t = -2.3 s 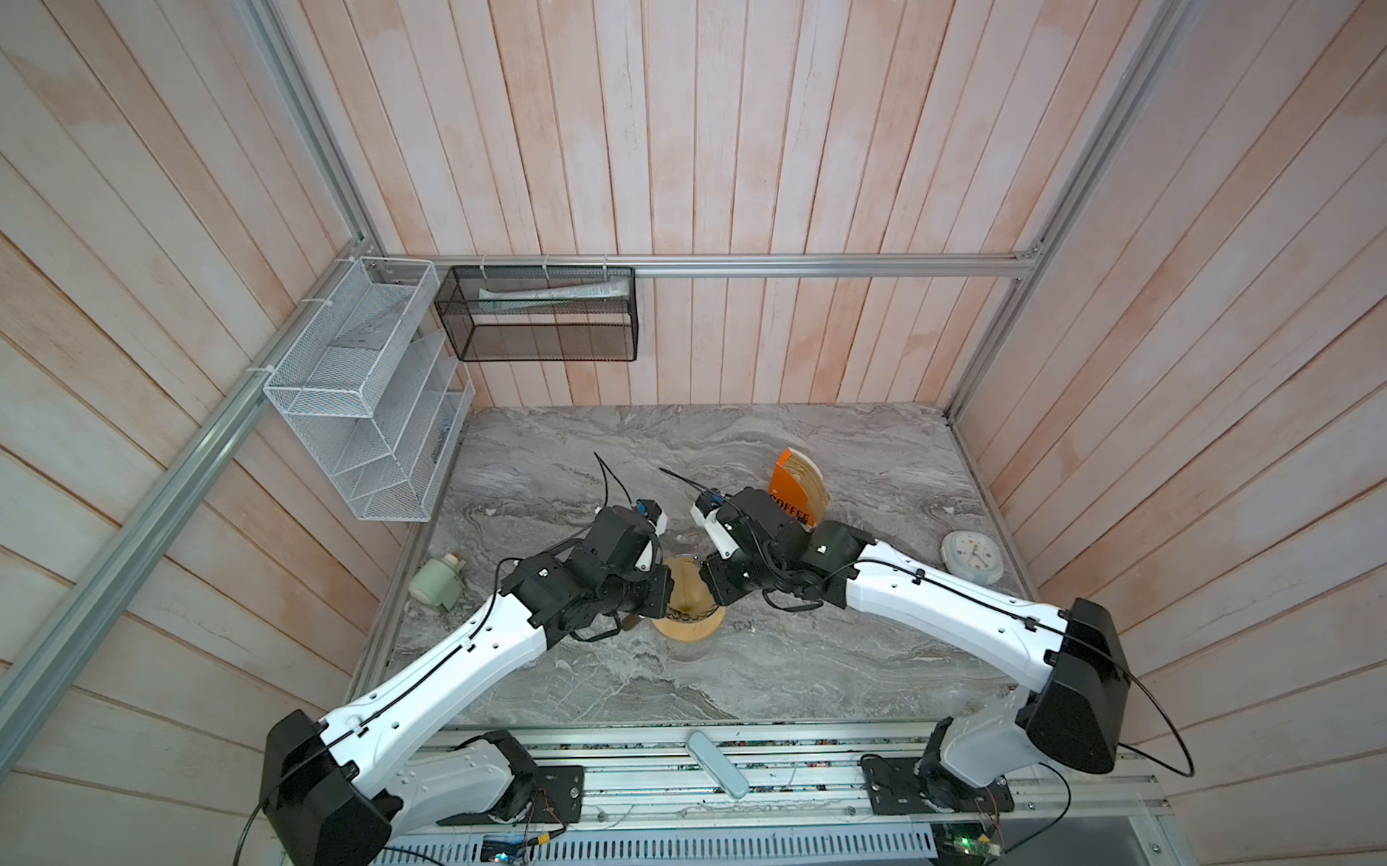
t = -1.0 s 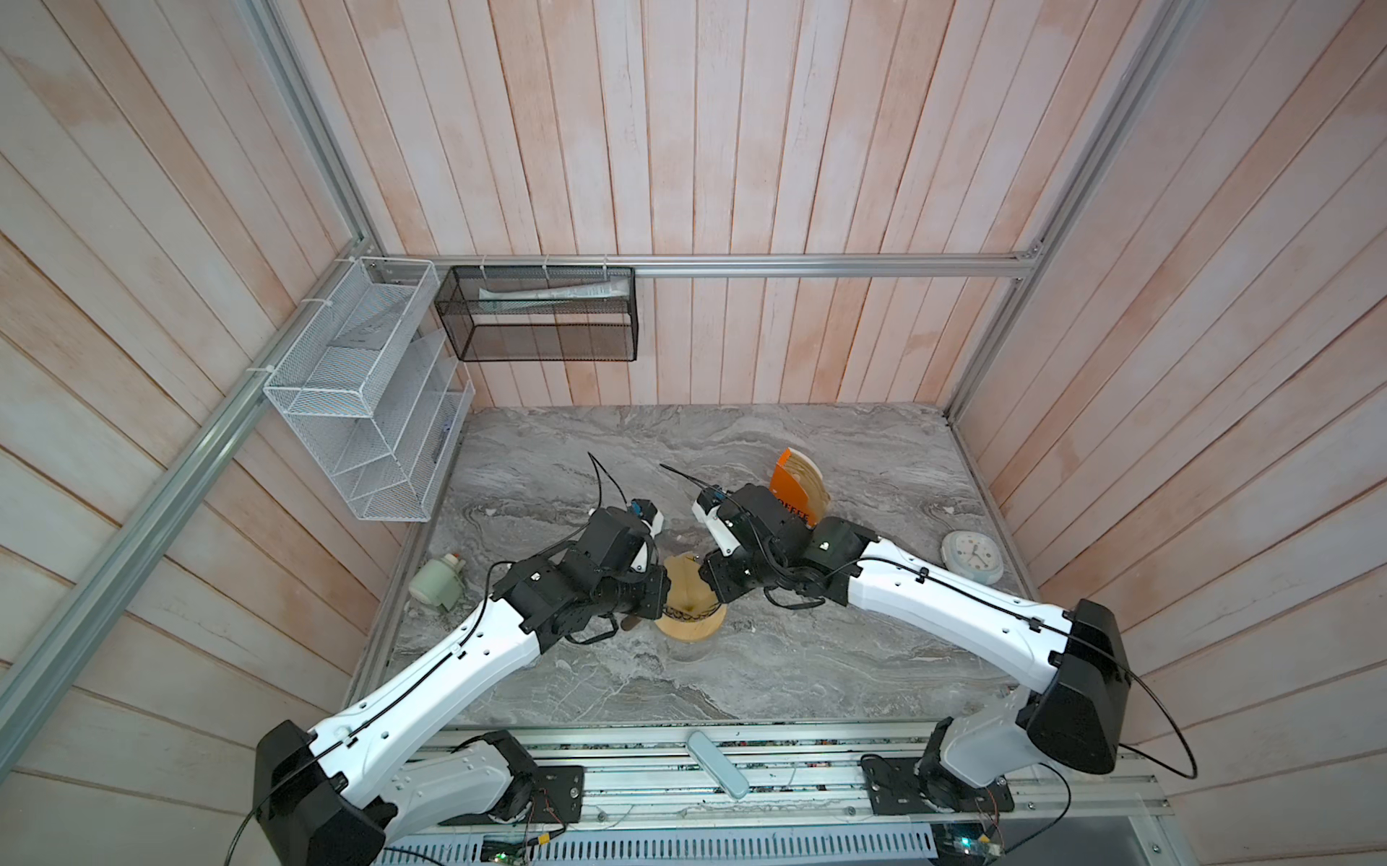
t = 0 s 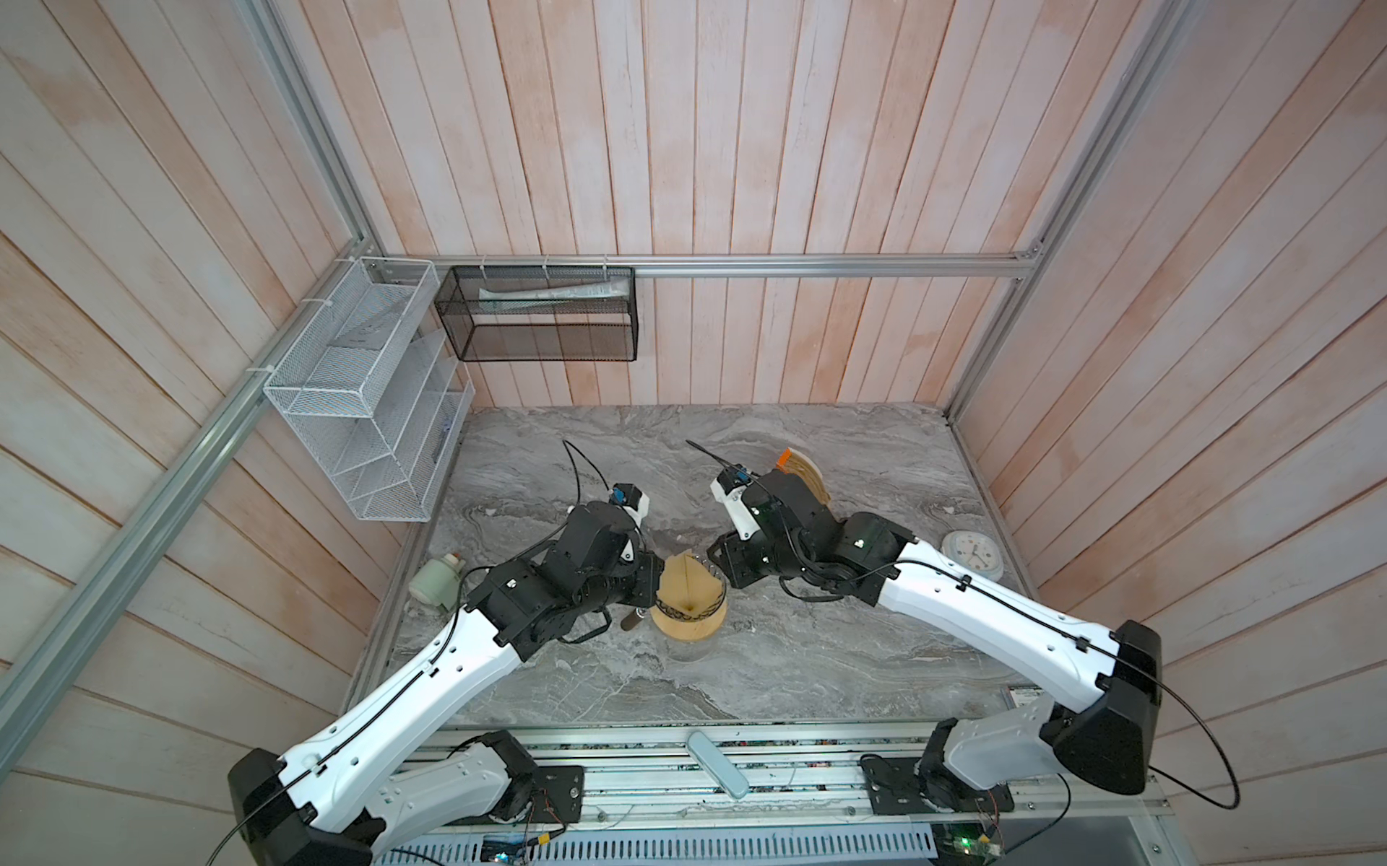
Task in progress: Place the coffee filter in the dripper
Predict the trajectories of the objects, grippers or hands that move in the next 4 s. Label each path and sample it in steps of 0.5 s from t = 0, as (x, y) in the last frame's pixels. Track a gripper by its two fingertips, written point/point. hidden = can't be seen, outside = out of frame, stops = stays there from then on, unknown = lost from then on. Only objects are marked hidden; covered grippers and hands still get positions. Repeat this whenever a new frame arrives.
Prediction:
robot's left gripper: (651, 564)/(663, 566) (582, 517)/(639, 509) (510, 507)/(566, 489) (487, 529)/(542, 509) (480, 540)/(533, 522) (492, 529)/(544, 517) (501, 524)/(553, 516) stops
robot's right gripper: (708, 552)/(721, 547) (796, 493)/(841, 491) (893, 512)/(940, 526) (912, 517)/(960, 535) (913, 521)/(962, 539) (908, 515)/(959, 530) stops

